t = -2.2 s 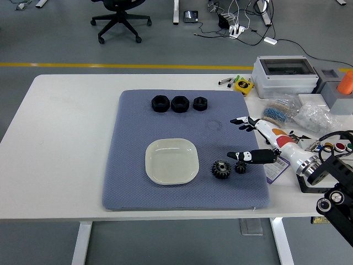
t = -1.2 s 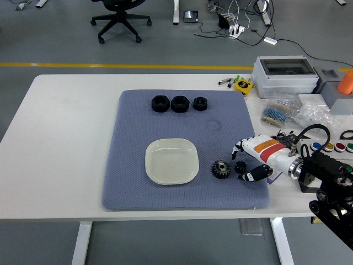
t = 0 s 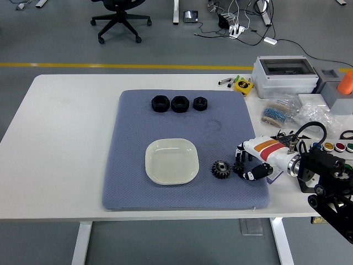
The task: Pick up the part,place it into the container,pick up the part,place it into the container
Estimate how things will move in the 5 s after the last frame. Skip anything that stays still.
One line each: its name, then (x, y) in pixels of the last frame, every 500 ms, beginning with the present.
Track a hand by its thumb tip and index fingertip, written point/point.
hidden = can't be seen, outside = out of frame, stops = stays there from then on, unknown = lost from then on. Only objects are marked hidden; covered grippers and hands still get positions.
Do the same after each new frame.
small black gear: (239, 168) (239, 169) (240, 170) (241, 169) (240, 164) (215, 156) (182, 157) (181, 174) (180, 177) stops
white five-fingered robot hand: (240, 176)/(238, 162) (238, 176)/(237, 164) (237, 176)/(238, 165) (235, 174)/(240, 163) (233, 169)/(239, 158) (209, 163)/(214, 150) (174, 161)/(177, 144) (175, 163)/(169, 130) (201, 159)/(197, 119) (215, 171)/(213, 137) (217, 179)/(215, 150)

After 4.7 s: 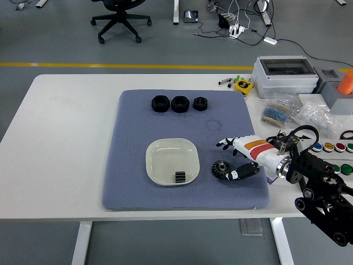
large black gear: (221, 169) (221, 169) (221, 172) (223, 170) (228, 168) (231, 169) (230, 169) (224, 166) (208, 159) (189, 153) (176, 153)
white five-fingered robot hand: (218, 177)/(217, 145) (216, 181)/(213, 153) (215, 183)/(215, 165) (217, 181)/(217, 164) (221, 177)/(222, 160) (223, 178)/(225, 161) (222, 178)/(225, 161) (215, 174)/(219, 158) (200, 169)/(203, 152) (181, 163)/(184, 145) (169, 161)/(170, 141)

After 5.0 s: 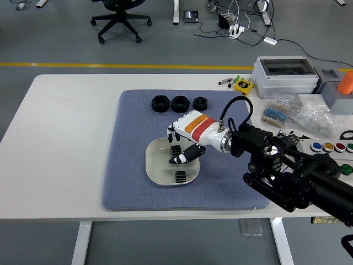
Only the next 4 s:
small black gear: (180, 177) (179, 163) (179, 161) stops
white five-fingered robot hand: (169, 161)/(170, 141) (168, 155)/(164, 121) (202, 135)/(207, 107) (265, 109)/(275, 99) (271, 108)/(277, 104) (271, 98)/(268, 102) (289, 99)/(273, 101) (298, 99)/(276, 100) (296, 99)/(276, 101)

